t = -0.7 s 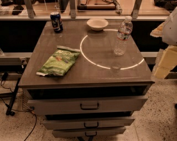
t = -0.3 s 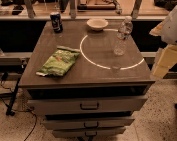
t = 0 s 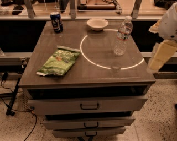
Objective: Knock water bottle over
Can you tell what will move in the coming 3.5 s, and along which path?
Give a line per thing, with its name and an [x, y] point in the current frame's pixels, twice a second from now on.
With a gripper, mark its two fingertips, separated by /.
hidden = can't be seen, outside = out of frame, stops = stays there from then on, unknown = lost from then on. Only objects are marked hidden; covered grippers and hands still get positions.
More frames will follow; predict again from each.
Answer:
clear plastic water bottle: [123, 37] [123, 37] [124, 36] [116, 35] [108, 36] [100, 39] [100, 40] [104, 39]
robot gripper with yellow fingers: [149, 72]/[149, 66] [137, 59]/[136, 55] [126, 53]/[125, 51] [112, 49]/[111, 47] [99, 44]/[98, 42] [87, 38]/[85, 36] [91, 32]/[90, 30] [105, 27]/[103, 25]

